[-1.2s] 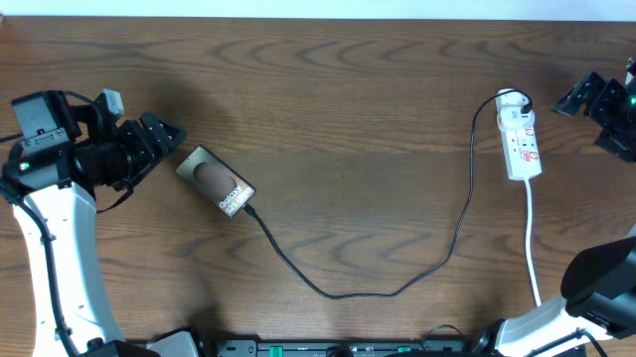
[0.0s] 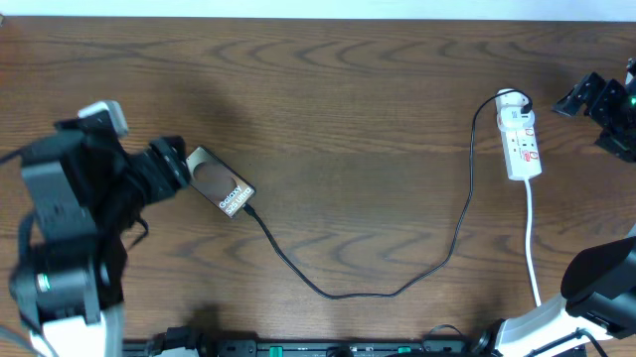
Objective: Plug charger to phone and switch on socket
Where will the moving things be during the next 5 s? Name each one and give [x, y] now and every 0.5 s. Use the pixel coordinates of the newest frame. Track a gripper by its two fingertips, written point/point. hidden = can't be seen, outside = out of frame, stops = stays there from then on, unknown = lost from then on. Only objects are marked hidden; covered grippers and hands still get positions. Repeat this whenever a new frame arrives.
robot's left gripper: [139, 150]/[183, 136] [147, 174]/[193, 172] [162, 198]/[204, 197] [170, 206]/[209, 203] stops
robot's right gripper: [557, 107]/[597, 141] [557, 106]/[597, 141] [557, 107]/[597, 141] [557, 107]/[597, 141] [557, 107]/[597, 141] [557, 107]/[597, 141] [560, 107]/[601, 141] [545, 53]/[599, 74] [477, 138]/[529, 141] [459, 199]/[508, 199] [461, 204]/[517, 200]

